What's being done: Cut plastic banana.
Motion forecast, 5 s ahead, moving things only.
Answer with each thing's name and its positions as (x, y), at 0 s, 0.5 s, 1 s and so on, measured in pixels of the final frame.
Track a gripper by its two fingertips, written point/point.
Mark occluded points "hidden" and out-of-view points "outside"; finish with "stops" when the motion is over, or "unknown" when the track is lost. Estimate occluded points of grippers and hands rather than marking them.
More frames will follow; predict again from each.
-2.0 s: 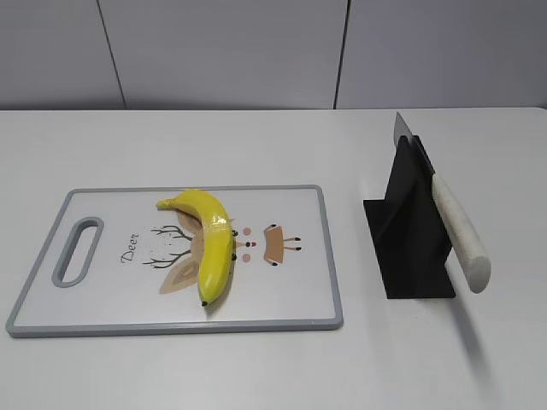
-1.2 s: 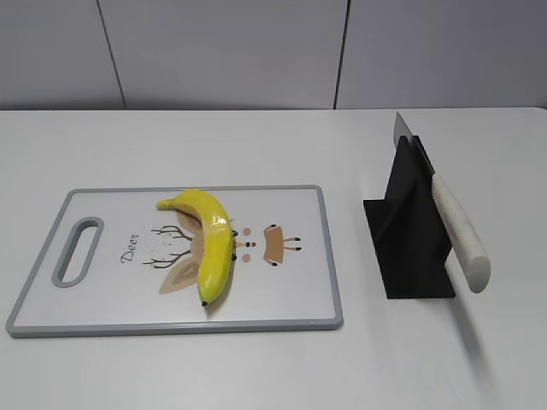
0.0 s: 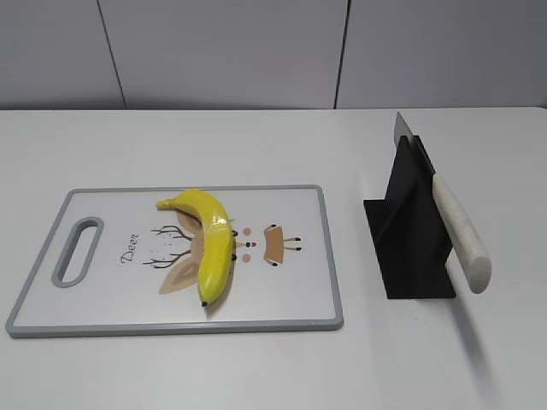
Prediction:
knife with white handle: (440, 193) (440, 193) (440, 193) (441, 193) (442, 192) (458, 164) (467, 61) (403, 39) (315, 71) (259, 117) (244, 122)
robot's left gripper: outside outside outside outside outside outside outside outside outside (102, 18)/(108, 60) (144, 88)/(144, 122)
robot's right gripper: outside (514, 215)/outside (447, 254)/(500, 247) (432, 258)/(461, 258) (440, 257)/(456, 257) (458, 216)/(475, 216) (468, 106)/(486, 105) (429, 91)/(440, 84) (373, 122)/(378, 113) (334, 152)/(334, 142) (324, 152)/(323, 142)

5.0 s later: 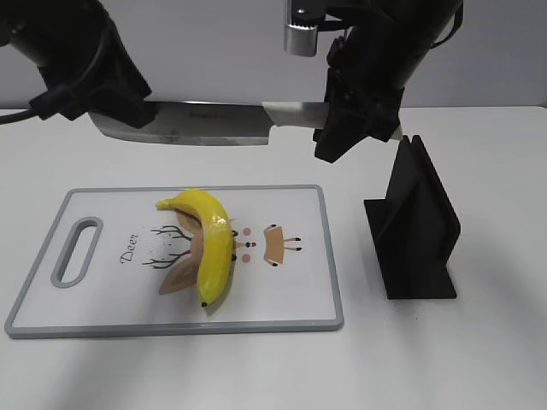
knife with white handle: (243, 122) (238, 165) (234, 208) (229, 206) (229, 161) (237, 160) (266, 171) (277, 122) (301, 43) (353, 93) (404, 136)
robot's left gripper: (145, 91)/(145, 119) (141, 127)/(141, 128) (161, 234)/(161, 236) (153, 217)/(153, 218) (132, 173)/(132, 173) (134, 150)/(134, 161) (125, 111)/(133, 157) outside/(34, 79) outside outside outside
robot's right gripper: (324, 152)/(323, 142) (316, 154)/(315, 144) (307, 245)/(306, 235) (304, 230)/(304, 220) (304, 178)/(303, 167) (305, 175)/(305, 165) (313, 174)/(313, 165) (313, 117)/(317, 108) (332, 55)/(342, 50) (374, 107)/(387, 102) (417, 163)/(432, 160)

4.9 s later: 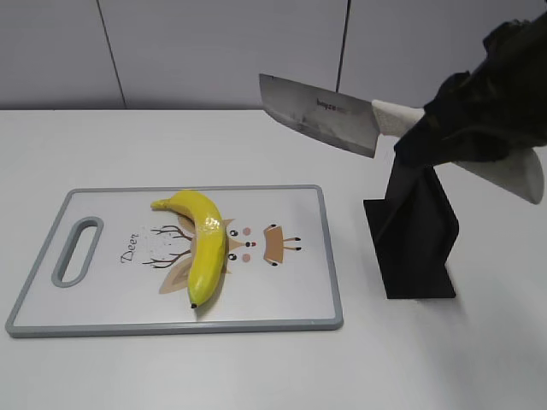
knife with white handle: (395, 133) (450, 152) (497, 146) (495, 153) (478, 172) (461, 191) (453, 222) stops
robot's right gripper: (410, 157)/(425, 154) (467, 179)/(484, 176) (519, 173)/(538, 173) (501, 178)/(520, 180) (477, 184)/(495, 185) (452, 210)/(470, 211) (421, 200)/(490, 202) (457, 197)/(527, 184) outside outside (342, 190)/outside

